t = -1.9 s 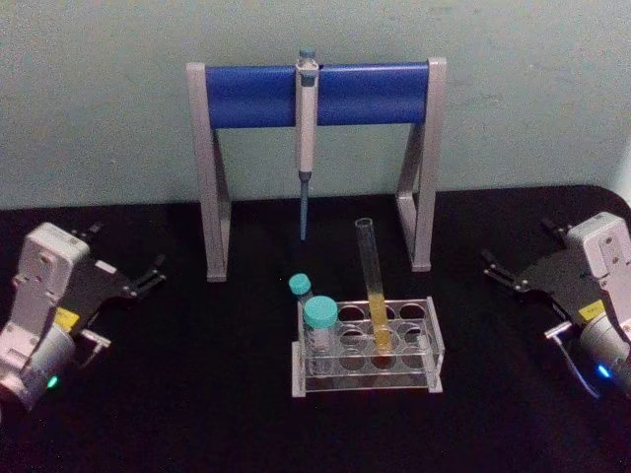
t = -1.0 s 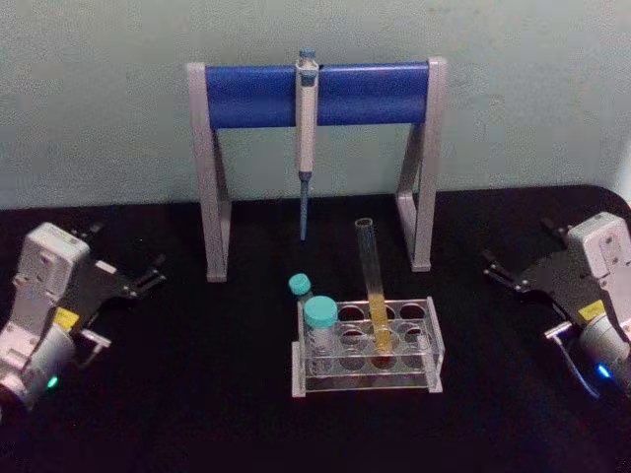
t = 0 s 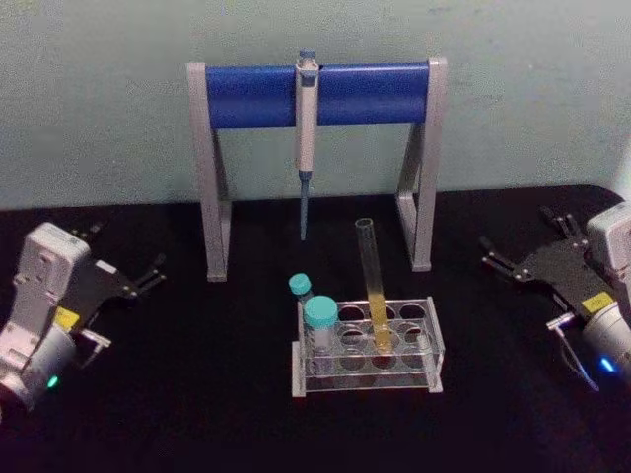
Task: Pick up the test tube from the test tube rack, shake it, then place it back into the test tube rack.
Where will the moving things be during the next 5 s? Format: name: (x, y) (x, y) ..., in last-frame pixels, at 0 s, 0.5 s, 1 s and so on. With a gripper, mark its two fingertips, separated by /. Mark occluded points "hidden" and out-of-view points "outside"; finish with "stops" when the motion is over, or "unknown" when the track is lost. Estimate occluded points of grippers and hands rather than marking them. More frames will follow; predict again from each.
glass test tube with yellow liquid: (374, 293) (374, 293) (374, 293) (374, 293) (374, 293) (374, 293) (374, 293) (374, 293) (375, 292) (380, 283) (387, 261)
robot's right gripper: (485, 239)/(543, 209) (436, 237)/(488, 201) (389, 255)/(431, 215) (360, 271)/(398, 229) (352, 270)/(389, 228) (350, 268)/(388, 229) (351, 266)/(389, 227) (354, 262)/(384, 231) (364, 253)/(376, 240) stops

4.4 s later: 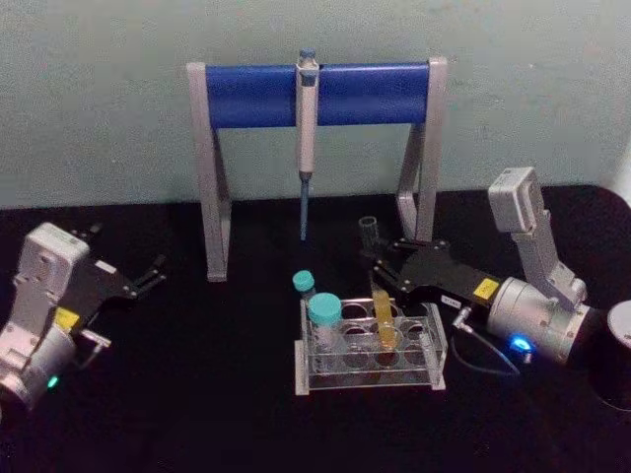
glass test tube with yellow liquid: (379, 288) (386, 266) (393, 243) (398, 225) (396, 223) (394, 221) (401, 251) (456, 246) (440, 242) (423, 238) (417, 239)
robot's right gripper: (366, 252)/(376, 242) (367, 251)/(376, 242) (367, 235)/(377, 226) (405, 179)/(416, 170) (430, 163)/(442, 154) (391, 189)/(401, 178) (398, 221)/(405, 208) (453, 214)/(463, 203) (462, 165)/(474, 156) (412, 172)/(421, 162) (420, 205)/(427, 194)

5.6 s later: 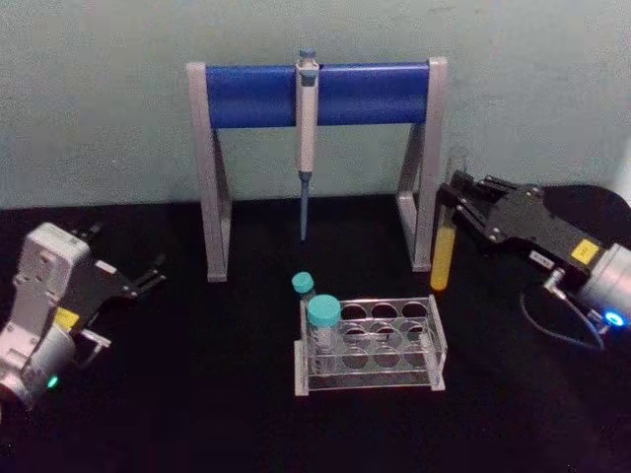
glass test tube with yellow liquid: (449, 219) (415, 209) (396, 228) (422, 223) (404, 207) (399, 208) (403, 222) (402, 233) (397, 242) (389, 251) (384, 261)
robot's right gripper: (446, 184)/(457, 174) (404, 175)/(415, 165) (389, 206)/(397, 194) (424, 187)/(434, 176) (405, 163)/(416, 153) (395, 182)/(403, 171) (410, 188)/(418, 178) (401, 199)/(410, 188) (393, 210)/(402, 200) (385, 217)/(394, 206) (379, 229)/(387, 218)

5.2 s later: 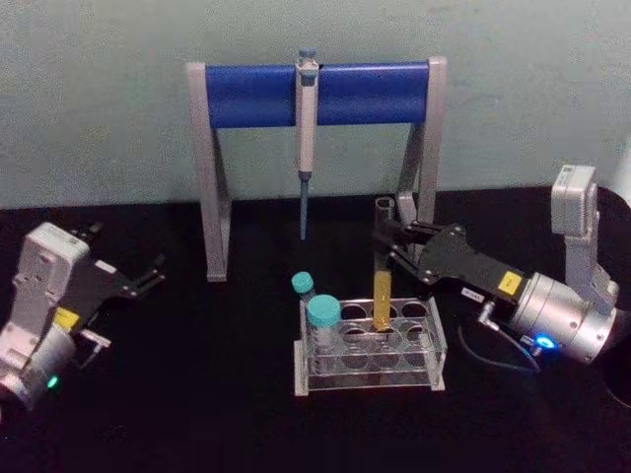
glass test tube with yellow liquid: (383, 265) (383, 274) (380, 285) (379, 291) stops
robot's right gripper: (378, 234)/(386, 223) (377, 241)/(385, 231) (373, 253)/(381, 243) (371, 257)/(379, 247) (369, 260)/(377, 250) (369, 260)/(377, 249) (369, 261)/(378, 249) (360, 270)/(383, 239) (357, 276)/(388, 234) (365, 239)/(403, 194) (433, 186)/(491, 157)

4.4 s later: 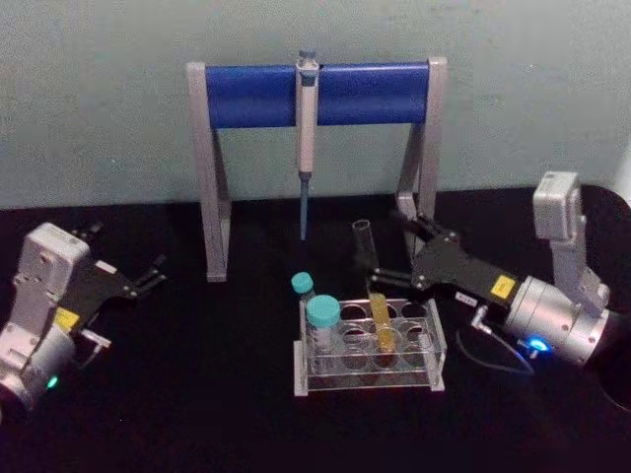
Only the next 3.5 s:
robot's right gripper: (359, 255)/(395, 211) (421, 182)/(477, 149) (453, 233)/(511, 213) (450, 253)/(506, 234) stops

